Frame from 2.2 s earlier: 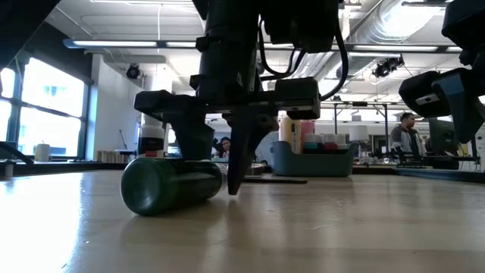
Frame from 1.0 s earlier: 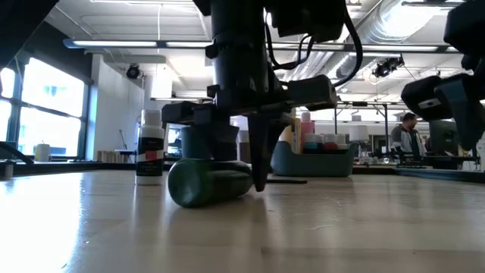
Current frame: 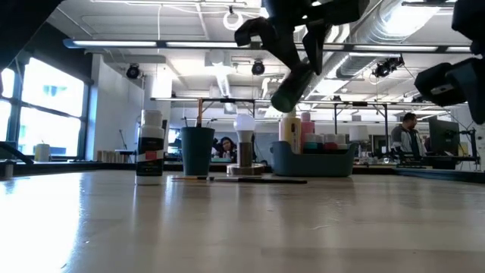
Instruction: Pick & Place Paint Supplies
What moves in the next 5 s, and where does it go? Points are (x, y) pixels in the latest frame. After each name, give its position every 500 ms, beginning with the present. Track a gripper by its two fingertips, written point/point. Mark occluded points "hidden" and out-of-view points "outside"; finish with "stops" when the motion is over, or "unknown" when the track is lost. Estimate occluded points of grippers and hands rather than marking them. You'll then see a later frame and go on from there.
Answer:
green paint bottle: (293, 86) (303, 105) (320, 110) (311, 127) (295, 147) (296, 151) (301, 151) (305, 151) (304, 151) (307, 151) (308, 151)
robot's left gripper: (299, 56)/(314, 54) (302, 69)/(316, 68) (311, 67)/(328, 62) (305, 79)/(322, 75) (294, 98)/(311, 95) (289, 113)/(306, 111) (295, 111)/(312, 109) (293, 115)/(318, 113) (284, 116)/(326, 112) (301, 131)/(352, 125) (304, 134)/(354, 128)
robot's right gripper: outside/(483, 122) outside outside outside/(482, 77) outside/(465, 69) outside/(464, 66) stops

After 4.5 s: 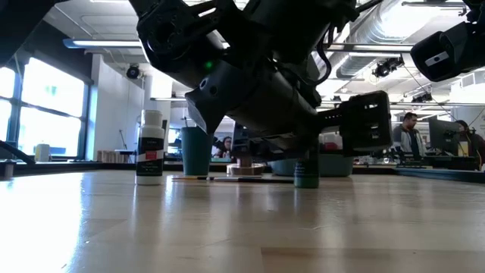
robot's left gripper: (301, 131)/(352, 125) (304, 134)/(354, 128) (299, 96)/(347, 92) outside/(306, 3) (194, 11)/(230, 13) (174, 39)/(207, 46) (157, 68)/(191, 78) (176, 92)/(212, 97) (265, 70)/(283, 65) (286, 34)/(288, 27) (214, 7)/outside
robot's right gripper: outside/(464, 64) outside/(464, 64) outside/(464, 64) outside/(463, 64) (454, 57)/(428, 69) (431, 55)/(411, 66) (412, 54)/(398, 64) (411, 50)/(396, 60) stops

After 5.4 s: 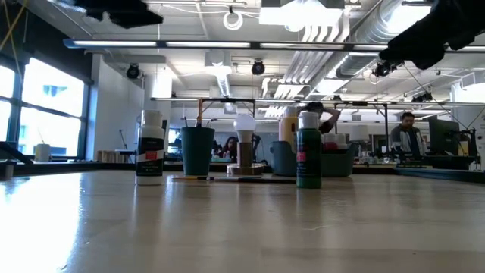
robot's left gripper: (163, 2)/outside (140, 18)/(125, 0) (138, 22)/outside (139, 24)/(128, 11) (139, 23)/(128, 12) (138, 28)/(125, 16) (136, 33)/(123, 22) (135, 36)/(121, 26) (134, 39)/(120, 29) stops
robot's right gripper: (389, 47)/(381, 56) (383, 40)/(377, 50) (369, 48)/(368, 54) (339, 87)/(343, 87) (351, 112)/(351, 108) (369, 140)/(363, 134) (351, 127)/(349, 123) (355, 136)/(351, 133) (355, 147)/(351, 142) (357, 147)/(354, 144) (356, 147)/(354, 145)

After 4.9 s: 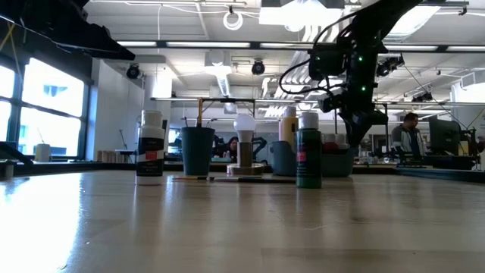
teal basket of paints: (314, 159) (314, 159) (316, 159) (319, 159) (322, 159) (327, 159) (331, 160) stops
robot's right gripper: (356, 147)/(354, 145) (356, 150)/(354, 147) (357, 149)/(356, 147) (359, 149)/(358, 148) (357, 149)/(356, 148) (356, 150)/(355, 150) (346, 146)/(346, 146) (334, 140)/(334, 140) (312, 97)/(312, 97) (332, 46)/(332, 46) (358, 86)/(358, 86)

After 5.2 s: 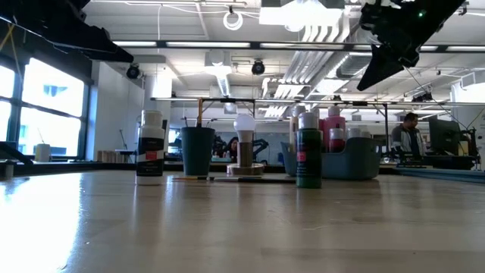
robot's right gripper: (360, 90)/(360, 90) (353, 99)/(353, 99) (372, 104)/(372, 104) (378, 111)/(378, 111) (355, 91)/(355, 91) (345, 108)/(345, 108) (354, 123)/(354, 123) (349, 128)/(348, 128) (344, 115)/(339, 124) (339, 113)/(334, 125) (317, 125)/(314, 133)

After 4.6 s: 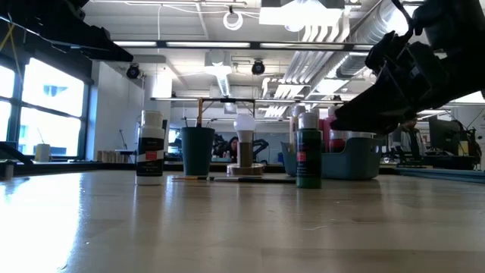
green paint bottle: (308, 151) (308, 151) (308, 151) (308, 151) (309, 150) (309, 133) (321, 116) (340, 106) (360, 97) (369, 94) (366, 98)
robot's right gripper: (335, 116)/(330, 127) (312, 126)/(310, 134) (301, 122)/(301, 130) (300, 124)/(300, 130) (301, 125)/(300, 129) (299, 110)/(298, 115) (318, 78)/(320, 83) (343, 70)/(346, 73) (355, 75)/(360, 76) (362, 76)/(369, 76) (360, 80)/(367, 81)

